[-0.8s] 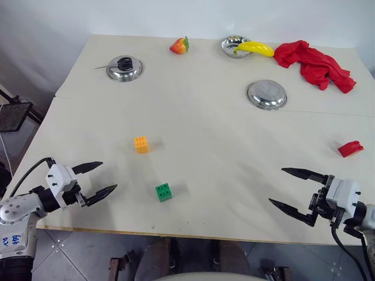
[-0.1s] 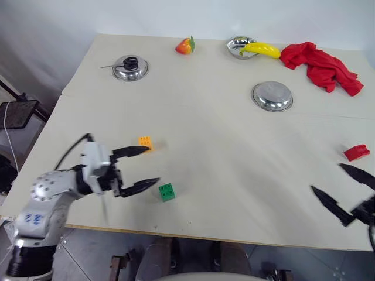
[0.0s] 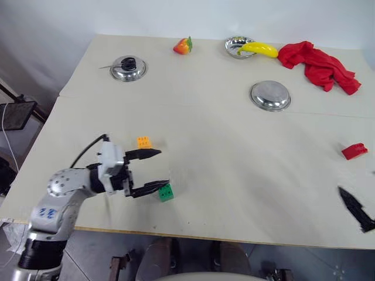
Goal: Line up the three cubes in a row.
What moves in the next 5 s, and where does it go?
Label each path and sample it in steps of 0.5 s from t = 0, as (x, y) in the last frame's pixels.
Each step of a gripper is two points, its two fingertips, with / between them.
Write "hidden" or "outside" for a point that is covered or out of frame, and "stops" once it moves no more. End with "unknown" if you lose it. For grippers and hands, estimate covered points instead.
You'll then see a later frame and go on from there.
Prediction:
red toy block: (354, 151) (351, 148) (348, 145) (341, 143) (289, 149) (253, 156) (252, 156) (253, 156) (253, 157) (256, 158) (257, 158)
green toy block: (165, 193) (163, 194) (162, 195) (160, 195) (161, 195) (161, 196) (160, 196) (160, 196) (161, 196) (163, 172) (195, 157)
orange toy block: (144, 145) (140, 146) (137, 147) (136, 147) (137, 147) (138, 147) (136, 148) (136, 148) (137, 148) (140, 147) hidden
left gripper: (162, 152)/(170, 181) (170, 148)/(179, 175) (170, 146)/(181, 173) (165, 145)/(176, 172) (158, 150)/(168, 177) (144, 156)/(155, 182) (113, 162)/(129, 185) (116, 171)/(131, 196) (146, 182)/(156, 210) (162, 162)/(169, 182) (196, 148)/(201, 162)
right gripper: (372, 172)/(338, 187) (368, 154)/(348, 160) (354, 142)/(342, 143) (338, 137)/(329, 139) (282, 144)/(280, 153) (249, 149)/(251, 166) (261, 141)/(261, 170) (269, 151)/(267, 185) (272, 171)/(271, 204) (285, 174)/(280, 207) (302, 174)/(292, 207)

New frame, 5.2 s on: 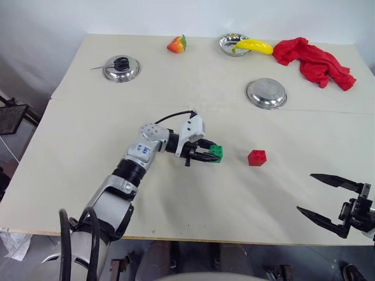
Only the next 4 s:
orange toy block: hidden hidden hidden (144, 146) (145, 146) (142, 147) (144, 148) (178, 146) (178, 150)
left gripper: (217, 146)/(221, 159) (219, 145)/(219, 165) (157, 152)/(165, 171) (96, 158)/(111, 178) (124, 139)/(135, 163) (146, 138)/(149, 159) (147, 142)/(151, 155) (181, 140)/(184, 154) (182, 144)/(184, 157)
right gripper: (309, 174)/(296, 207) (308, 172)/(292, 203) (284, 162)/(272, 194) (261, 151)/(251, 185) (270, 150)/(261, 181) (278, 160)/(267, 190) (281, 163)/(269, 193) (299, 167)/(284, 196) (299, 169)/(284, 198)

